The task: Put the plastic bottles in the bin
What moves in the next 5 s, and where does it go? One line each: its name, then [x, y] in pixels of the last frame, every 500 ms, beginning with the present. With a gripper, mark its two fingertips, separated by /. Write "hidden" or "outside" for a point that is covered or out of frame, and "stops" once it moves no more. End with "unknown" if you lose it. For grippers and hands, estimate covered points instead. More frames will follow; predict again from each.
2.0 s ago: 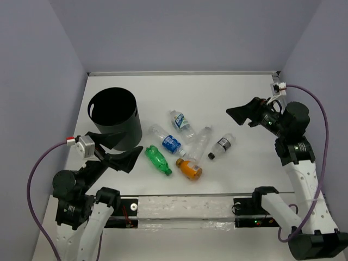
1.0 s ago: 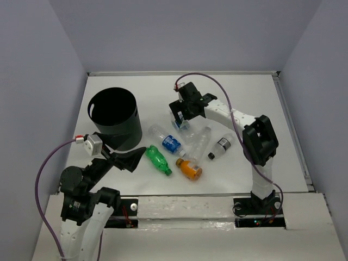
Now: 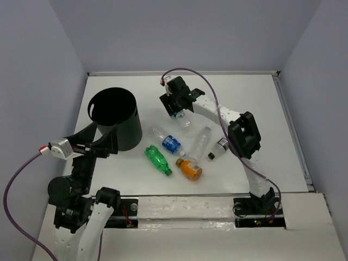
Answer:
clear bottle with blue-green label: [179, 115] [144, 67] [118, 89] [118, 116] stops
clear bottle with blue label: [167, 140] [167, 140] [167, 140] [167, 140] [167, 140] [167, 140] [169, 138] [167, 120] [155, 82] [123, 84] [120, 109]
left gripper: [97, 122]/[117, 126] [90, 122]/[110, 122] [87, 123]/[107, 122] [87, 123]/[107, 122] [88, 123]/[108, 122] [91, 122]/[111, 121] [93, 122]/[112, 121] [92, 122]/[112, 120] [90, 122]/[110, 120] [87, 123]/[106, 120] [86, 123]/[106, 120]
right gripper: [170, 115]/[181, 110] [136, 65]/[152, 79] [110, 87]/[124, 98] [112, 92]/[127, 104] [154, 127]/[163, 124] [158, 137]/[168, 129] [159, 134]/[169, 127] [156, 112]/[167, 111] [144, 65]/[157, 79] [112, 70]/[127, 83] [111, 88]/[126, 98]

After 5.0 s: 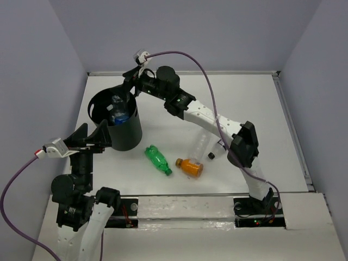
clear bottle with blue label: [120, 111] [122, 114] [120, 114] [120, 114] [119, 115] [117, 116] [105, 119] [102, 121] stops
green bottle: [158, 160] [158, 160] [158, 161] [159, 162] [139, 131] [111, 86] [106, 93] [121, 107] [122, 107] [123, 111] [125, 114]
left gripper: [86, 123]/[106, 120] [87, 123]/[107, 120] [88, 122]/[109, 119] [89, 122]/[109, 119] [86, 124]/[106, 120] [79, 127]/[99, 121] [80, 127]/[99, 121] [82, 126]/[101, 121] [132, 114]/[149, 123] [188, 123]/[200, 134] [202, 134]/[213, 139]
right gripper: [111, 89]/[126, 99] [151, 132]/[161, 140] [151, 156]/[162, 151] [151, 159]/[163, 154] [133, 126]/[146, 134] [106, 80]/[122, 96] [101, 88]/[113, 101] [116, 96]/[128, 109] [189, 114]/[195, 129] [224, 126]/[226, 141] [238, 128]/[238, 145]

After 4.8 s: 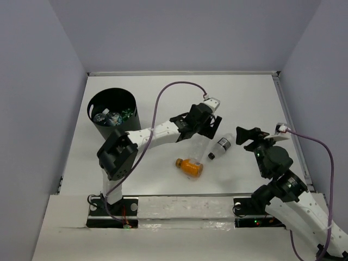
green bottle: [126, 116] [124, 111] [125, 113] [125, 113] [125, 113] [126, 115] [126, 116] [126, 115] [125, 111] stops
clear unlabelled bottle: [200, 145] [200, 145] [194, 125] [150, 101] [108, 86] [111, 99] [114, 105] [115, 104] hidden hidden [108, 107]
left gripper: [203, 130]/[214, 136] [200, 138]/[211, 144] [193, 119]/[203, 125] [147, 102]/[159, 102] [103, 93]/[116, 86] [102, 100]/[120, 92] [106, 106]/[121, 100] [111, 108]/[123, 104] [112, 114]/[125, 111] [108, 117]/[124, 116] [107, 115]/[126, 116]
right gripper: [237, 127]/[238, 144] [239, 129]/[239, 146] [236, 129]/[236, 147] [228, 131]/[230, 148] [219, 134]/[223, 151] [202, 142]/[211, 156] [191, 147]/[202, 159] [189, 149]/[200, 160] [190, 151]/[200, 161] [197, 149]/[206, 157] [209, 145]/[220, 151]

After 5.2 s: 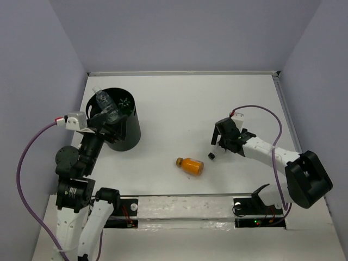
small bottle with black cap and label: [222, 146] [222, 139] [175, 98] [124, 86] [120, 100] [125, 107] stops
orange bottle: [190, 166] [190, 166] [190, 166] [190, 166] [190, 166] [190, 166] [190, 166] [190, 166] [190, 166] [186, 160] [157, 132]
left gripper: [107, 114]/[127, 116] [108, 116]/[128, 120] [89, 118]/[109, 118] [75, 123]/[93, 121] [72, 126]/[89, 123] [74, 125]/[92, 120] [97, 116]/[115, 114] [105, 111]/[124, 112] [99, 113]/[119, 113] [97, 114]/[116, 114] [84, 119]/[104, 115]
right gripper: [213, 144]/[225, 150] [215, 135]/[227, 140] [166, 91]/[175, 104] [114, 82]/[125, 97] [108, 94]/[117, 109] [122, 97]/[133, 114] [158, 141]/[169, 151] [179, 168]/[188, 166] [181, 171]/[189, 162] [177, 164]/[185, 158] [145, 134]/[158, 138]

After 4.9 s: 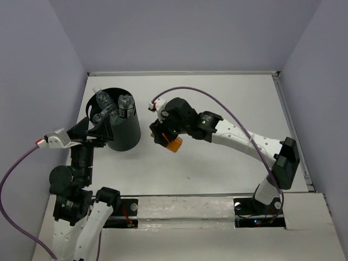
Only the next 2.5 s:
orange bottle: [167, 140] [118, 102] [103, 100] [107, 111] [108, 114] [108, 114]
left gripper: [88, 117]/[108, 114] [69, 127]/[87, 118] [64, 130]/[81, 120] [64, 130]/[81, 120] [69, 128]/[87, 120] [96, 122]/[114, 122]
right gripper: [156, 142]/[168, 145] [105, 101]/[122, 112] [92, 99]/[108, 110] [87, 108]/[103, 121] [101, 108]/[117, 120] [201, 112]/[221, 114]

